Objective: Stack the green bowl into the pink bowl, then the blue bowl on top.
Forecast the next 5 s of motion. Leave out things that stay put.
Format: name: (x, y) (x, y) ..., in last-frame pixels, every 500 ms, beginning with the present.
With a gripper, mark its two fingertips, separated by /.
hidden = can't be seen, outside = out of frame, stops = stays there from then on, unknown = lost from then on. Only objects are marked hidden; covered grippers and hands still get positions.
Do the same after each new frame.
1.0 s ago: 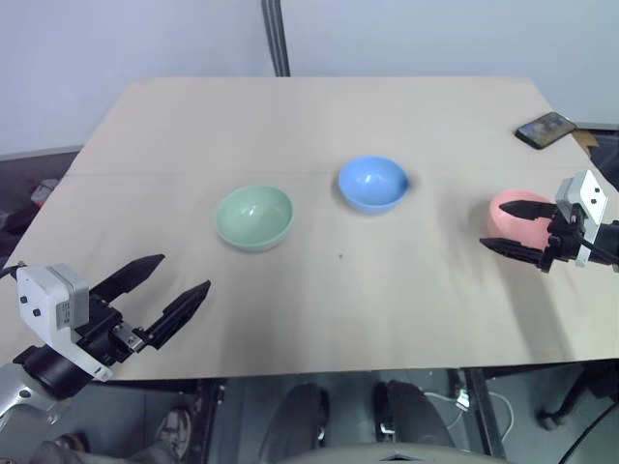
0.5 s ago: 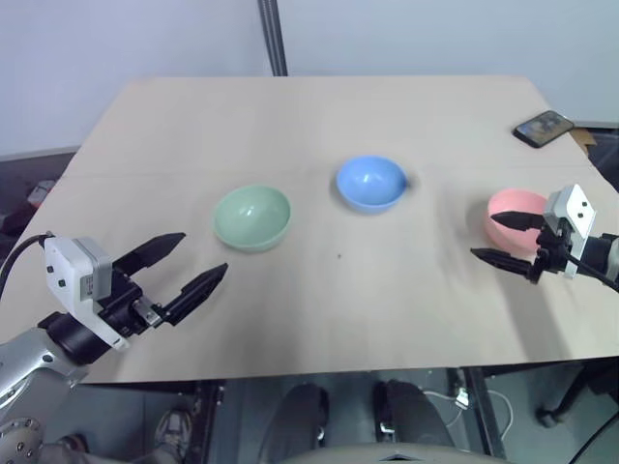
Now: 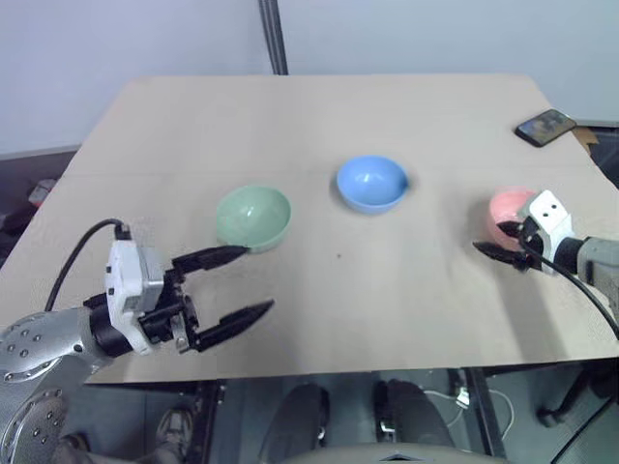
pink bowl: (520, 220) (465, 227) (386, 256) stops
green bowl: (253, 218) (253, 218) (253, 218) (253, 218) (282, 215) (329, 212) (372, 226) (381, 234) (391, 243) (385, 246) (385, 246)
left gripper: (250, 248)/(275, 301) (260, 262)/(276, 320) (245, 250)/(268, 299) (220, 221)/(253, 259) (253, 231)/(277, 258) (311, 242)/(324, 259) (345, 257)/(352, 270) (293, 246)/(312, 267) (241, 235)/(273, 265) (227, 239)/(262, 272) (227, 247)/(257, 285)
right gripper: (496, 224)/(472, 244) (455, 245)/(442, 254) (373, 285)/(373, 299) (398, 247)/(393, 282) (419, 229)/(407, 265) (444, 219)/(427, 253) (458, 209)/(438, 241) (425, 188)/(411, 221) (391, 168)/(383, 202) (400, 171)/(399, 203) (380, 186)/(381, 202)

